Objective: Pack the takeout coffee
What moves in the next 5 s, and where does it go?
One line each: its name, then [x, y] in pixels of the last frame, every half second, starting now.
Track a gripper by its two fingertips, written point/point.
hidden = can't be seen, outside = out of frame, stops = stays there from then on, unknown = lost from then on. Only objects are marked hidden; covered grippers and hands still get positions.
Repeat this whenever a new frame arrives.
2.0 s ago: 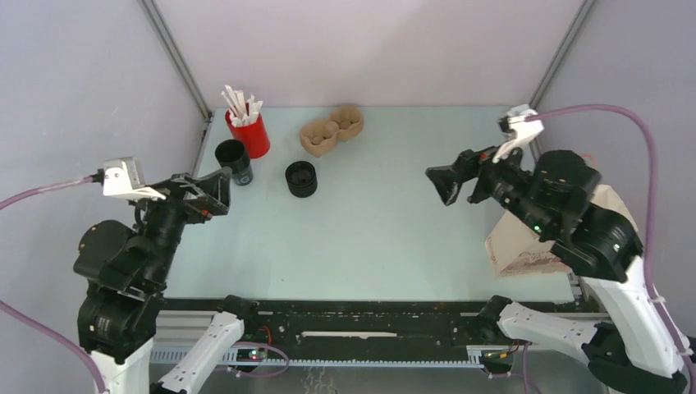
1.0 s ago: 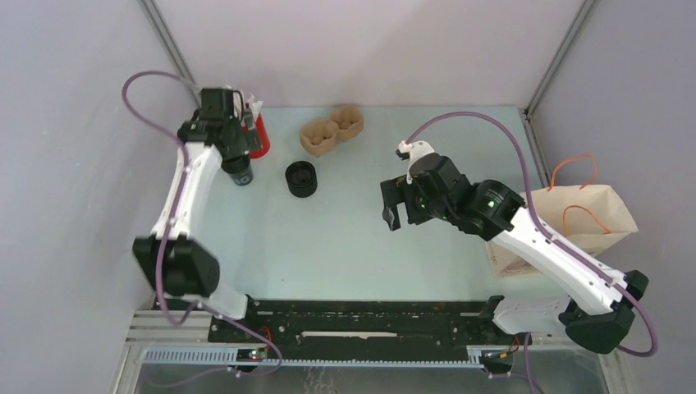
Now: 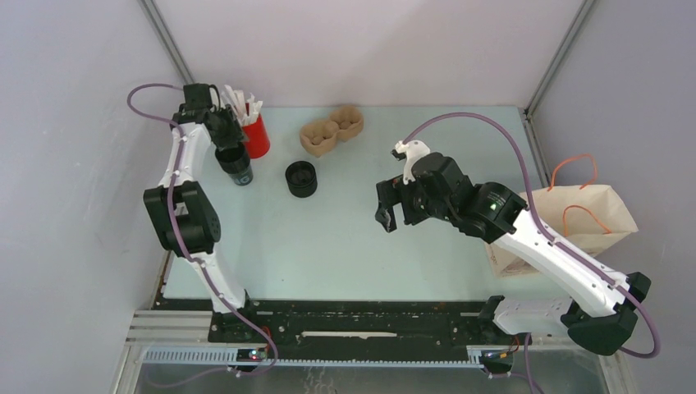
robot's left gripper: [239, 143]/[247, 139] [244, 145]/[248, 143] [245, 145]/[245, 145] [242, 144]/[242, 144] [239, 144]/[239, 144] [245, 147]/[245, 147] stops
robot's right gripper: [377, 216]/[407, 202] [374, 220]/[404, 205] [373, 222]/[402, 206] [371, 223]/[400, 208] stops

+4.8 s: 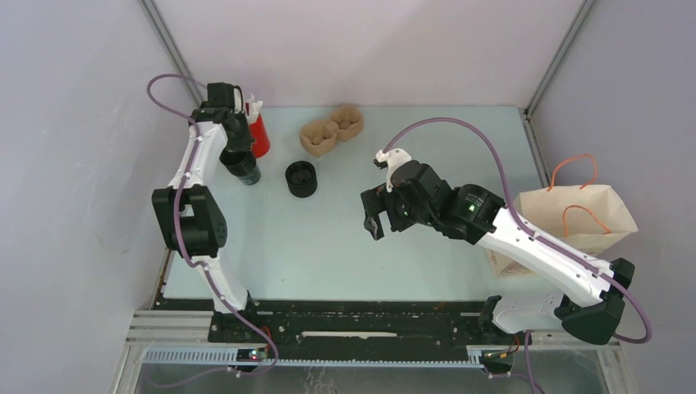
black coffee cup: [238, 163] [237, 162] [235, 156] [233, 146] hidden hidden hidden hidden [360, 241] stops
robot's left gripper: [248, 148]/[248, 148] [243, 148]/[243, 148] [239, 143]/[239, 143] [221, 123]/[221, 123] [300, 179]/[300, 179] [364, 236]/[364, 236] [371, 242]/[371, 242] [365, 237]/[377, 246] [290, 172]/[318, 175] [304, 167]/[315, 167] [310, 169]/[319, 169]
robot's right gripper: [366, 225]/[395, 209] [365, 225]/[394, 209] [365, 225]/[394, 209] [365, 225]/[394, 209] [381, 218]/[412, 202] [419, 213]/[452, 201] [419, 214]/[452, 203] [419, 214]/[452, 203] [421, 213]/[454, 202] [419, 214]/[451, 203] [414, 214]/[446, 203]

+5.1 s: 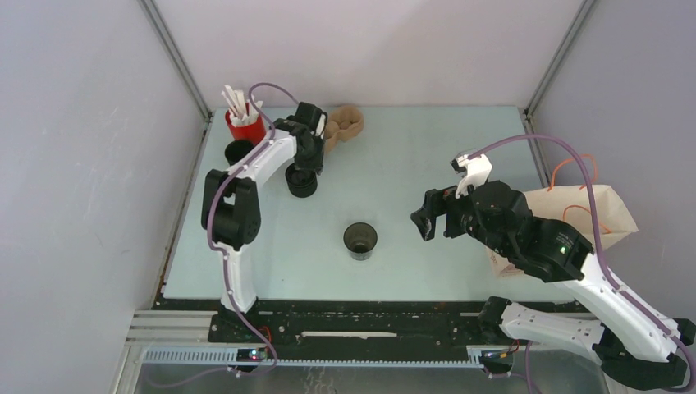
black cup lid: [300, 174] [300, 174] [313, 171] [326, 168] [333, 181] [335, 185] [336, 187] [338, 189] [341, 191] [354, 209] [357, 223]
robot's left gripper: [312, 172]/[318, 172] [312, 172]/[314, 172] [305, 156]/[306, 156] [323, 153]/[324, 153] [326, 182]/[326, 182] [327, 184]/[326, 184] [328, 185]/[328, 185] [329, 186]/[328, 186] [333, 192]/[325, 192] [284, 196]/[304, 193] [281, 208]/[307, 205]
robot's right gripper: [414, 214]/[446, 203] [413, 215]/[445, 203] [411, 216]/[443, 204] [374, 218]/[401, 208] [341, 197]/[358, 188] [341, 198]/[357, 187] [334, 199]/[350, 188] [329, 198]/[347, 187] [333, 199]/[352, 190] [354, 229]/[378, 218] [356, 240]/[382, 228]

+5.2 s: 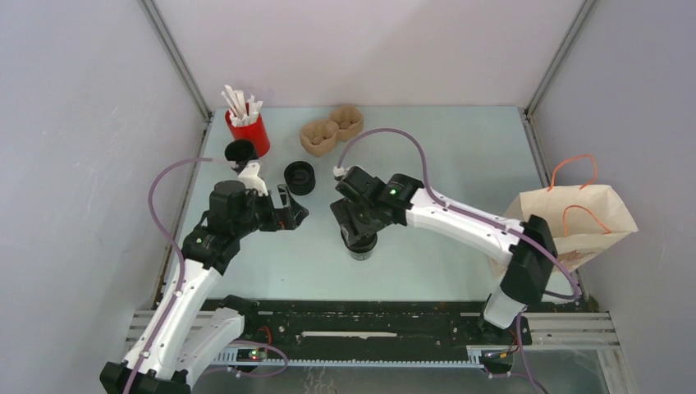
robot's left gripper: [279, 211]/[306, 211] [274, 211]/[301, 211] [274, 210]/[301, 212] [274, 211]/[301, 212] [274, 211]/[301, 212] [274, 211]/[301, 212] [274, 211]/[301, 212] [275, 211]/[302, 212] [296, 217]/[317, 216] [336, 235]/[345, 230] [341, 237]/[346, 234]
robot's right gripper: [349, 239]/[374, 226] [350, 244]/[374, 230] [352, 245]/[376, 231] [350, 245]/[374, 231] [351, 244]/[375, 230] [355, 245]/[379, 232] [354, 243]/[378, 230] [354, 245]/[381, 231] [354, 236]/[382, 222] [376, 229]/[392, 229] [378, 234]/[387, 236]

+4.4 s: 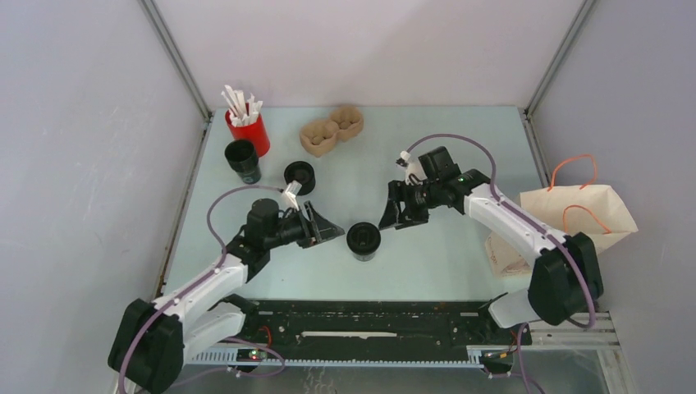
robot's left gripper: [335, 234]/[343, 230] [341, 236]/[346, 234] [342, 239]/[346, 237] [343, 240]/[347, 238] stops
robot's right gripper: [379, 228]/[394, 227] [378, 235]/[388, 237] [378, 233]/[383, 235] [377, 233]/[383, 235] [377, 233]/[382, 235] [377, 234]/[380, 236] [377, 236]/[378, 237] [372, 236]/[374, 236] [372, 236]/[378, 237] stops

